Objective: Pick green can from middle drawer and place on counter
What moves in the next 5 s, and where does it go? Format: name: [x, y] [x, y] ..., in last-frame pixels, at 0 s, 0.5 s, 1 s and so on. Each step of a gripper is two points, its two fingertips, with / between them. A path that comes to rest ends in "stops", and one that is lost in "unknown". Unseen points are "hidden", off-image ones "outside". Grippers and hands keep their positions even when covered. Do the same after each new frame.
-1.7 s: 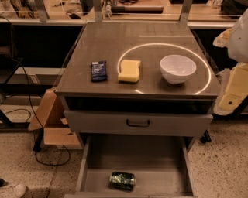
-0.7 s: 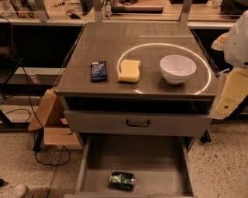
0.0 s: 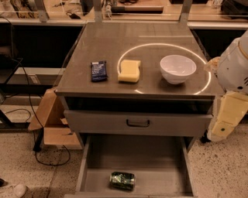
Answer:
robot gripper: [209, 138]/[205, 68] [205, 163]/[208, 91] [201, 178]/[206, 108] [196, 188]/[202, 122] [192, 196]/[198, 135] [176, 196]/[187, 146] [164, 196]/[180, 154] [165, 196]/[181, 156] [161, 196]/[181, 169] [155, 196]/[181, 186] [146, 196]/[180, 188]

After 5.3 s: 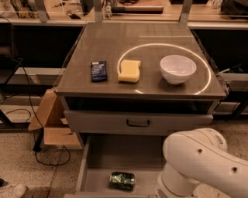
robot gripper: [139, 196]/[178, 186] [130, 196]/[180, 184] [126, 196]/[183, 187] [125, 196]/[182, 188] [123, 195]/[181, 190] [119, 195]/[177, 192] [109, 193]/[166, 191] [111, 194]/[167, 193] [109, 192]/[164, 193] [106, 188]/[158, 192] [103, 184]/[153, 191]

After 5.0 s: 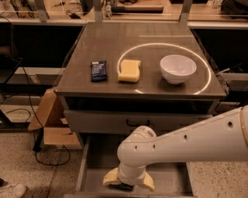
robot gripper: [103, 184]/[153, 191] [99, 182]/[147, 189] [98, 181]/[145, 189] [96, 179]/[140, 188] [91, 178]/[135, 186] [89, 176]/[133, 184] [94, 173]/[135, 183] [97, 173]/[137, 181] [99, 175]/[140, 183] [102, 178]/[142, 186] [104, 181]/[144, 188]

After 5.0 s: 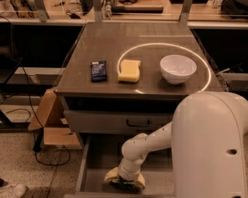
robot gripper: [104, 181]/[144, 188] [106, 182]/[141, 189] [108, 184]/[138, 189] [112, 184]/[134, 188] [121, 185]/[127, 186] [121, 185]/[127, 186] [121, 185]/[127, 186] [118, 184]/[131, 187] [110, 180]/[140, 187] [105, 177]/[147, 188] [107, 174]/[147, 188]

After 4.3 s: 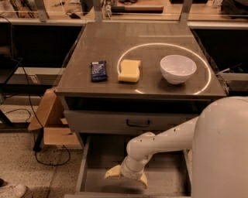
robot gripper: [105, 178]/[146, 188] [106, 175]/[147, 188] [108, 171]/[148, 188] [108, 168]/[147, 187] [105, 161]/[142, 180] [108, 158]/[143, 178] [108, 156]/[143, 177] [108, 156]/[142, 177] [107, 156]/[141, 177] [113, 161]/[133, 174] [115, 163]/[131, 172]

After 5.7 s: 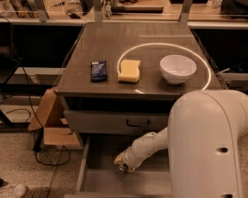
green can: [129, 161] [133, 163] [141, 167] [145, 167] [147, 162] [152, 159] [155, 159] [161, 160] [172, 168] [172, 164] [175, 157]
robot gripper: [114, 163]/[130, 172] [119, 165]/[135, 175] [126, 169]/[143, 180] [129, 169]/[146, 181] [131, 164]/[147, 176] [137, 160]/[153, 172] [140, 160]/[156, 172] [145, 162]/[161, 175] [155, 169]/[172, 183] [155, 165]/[172, 179] [157, 159]/[175, 172]

